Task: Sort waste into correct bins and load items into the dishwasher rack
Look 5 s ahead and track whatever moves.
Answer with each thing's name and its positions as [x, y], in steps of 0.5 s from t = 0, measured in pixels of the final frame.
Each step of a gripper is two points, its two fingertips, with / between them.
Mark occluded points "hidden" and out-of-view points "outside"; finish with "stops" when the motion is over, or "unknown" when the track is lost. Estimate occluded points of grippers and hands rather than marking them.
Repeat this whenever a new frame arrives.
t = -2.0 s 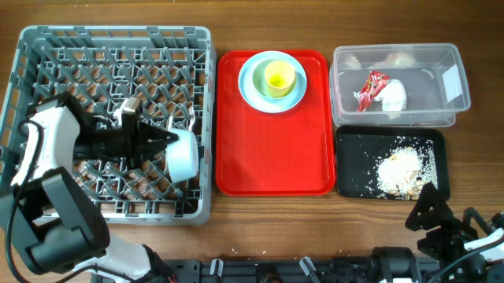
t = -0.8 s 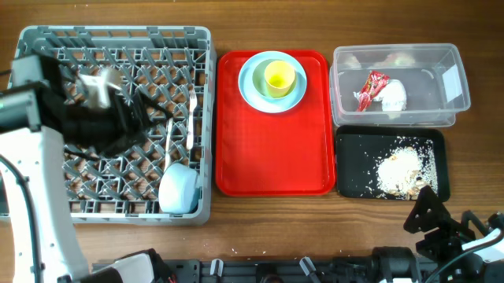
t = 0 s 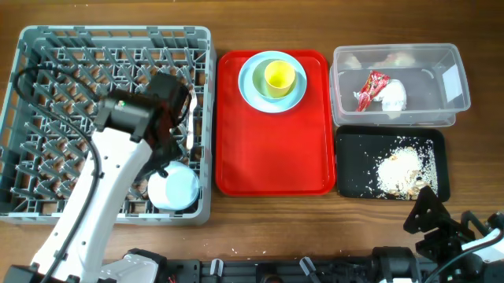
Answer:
yellow cup: [279, 78] [279, 78] [279, 78] [279, 78] [279, 78] [254, 71] [224, 62] [194, 53] [181, 56] [173, 63] [165, 70]
robot's left gripper: [151, 167]/[151, 167] [235, 121]/[236, 121] [268, 95]/[270, 95] [270, 95]/[271, 95] [275, 71]/[287, 71] [281, 76]/[295, 79] [284, 47]/[284, 47] [190, 34]/[190, 34] [169, 46]/[169, 46] [167, 55]/[166, 51] [136, 55]/[133, 24]

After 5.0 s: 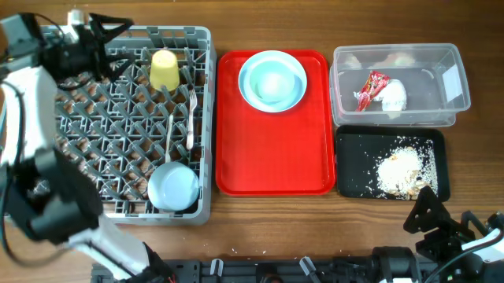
pale green bowl: [272, 79] [272, 79] [266, 74] [260, 73] [254, 75] [222, 89] [191, 104] [190, 109] [181, 108] [170, 110] [161, 114]
light blue plate: [272, 82] [272, 82] [272, 81] [270, 80] [269, 80] [264, 81] [259, 81] stops
robot's left gripper: [136, 55]/[133, 24] [235, 45]/[243, 42] [287, 87]/[299, 90] [285, 65]/[296, 67] [270, 84]/[274, 85] [280, 73]/[281, 73] [202, 87]/[202, 87] [190, 87]/[190, 87] [182, 96]/[182, 95] [159, 107]/[163, 98] [120, 117]/[126, 87]

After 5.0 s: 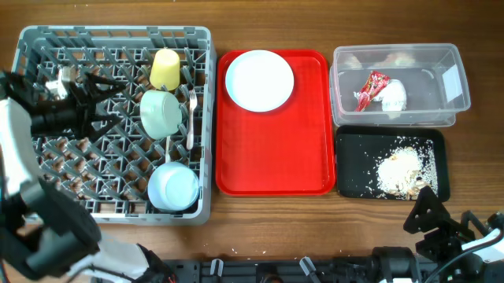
pale green bowl: [161, 114] [161, 116] [156, 119] stops
light blue plate: [259, 81] [259, 81] [259, 81] [257, 85] [254, 91] [251, 97] [253, 107] [249, 96] [202, 64] [191, 58] [188, 59]
robot's left gripper: [120, 117]/[126, 87] [208, 115]/[208, 115] [143, 120]/[144, 119] [220, 70]/[238, 66] [279, 83]/[298, 83] [270, 124]/[281, 125] [282, 121]/[288, 122] [302, 87]/[302, 87] [189, 31]/[189, 31] [170, 34]/[170, 34] [180, 39]/[180, 39]

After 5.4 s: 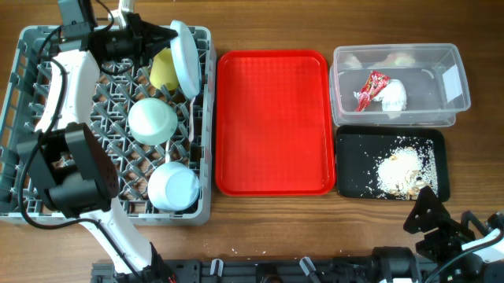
robot's left gripper: [177, 34]/[177, 34] [190, 36]/[191, 33] [175, 28]/[184, 4] [194, 37]/[225, 18] [193, 37]/[224, 18] [192, 36]/[224, 17] [192, 37]/[224, 17] [192, 37]/[224, 17] [153, 50]/[193, 45] [130, 139]/[168, 146] [136, 138]/[171, 143]
robot's right gripper: [425, 189]/[465, 213] [425, 189]/[465, 213] [425, 189]/[465, 213] [425, 189]/[465, 213] [425, 189]/[465, 213] [405, 140]/[454, 140] [355, 146]/[396, 143] stops

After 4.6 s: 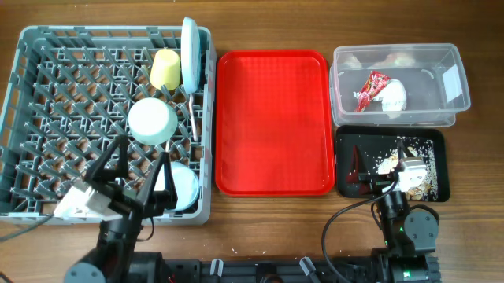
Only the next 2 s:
robot's left gripper: [123, 134]/[163, 149] [140, 141]/[174, 144] [148, 149]/[179, 148] [135, 148]/[177, 152] [134, 147]/[177, 152]

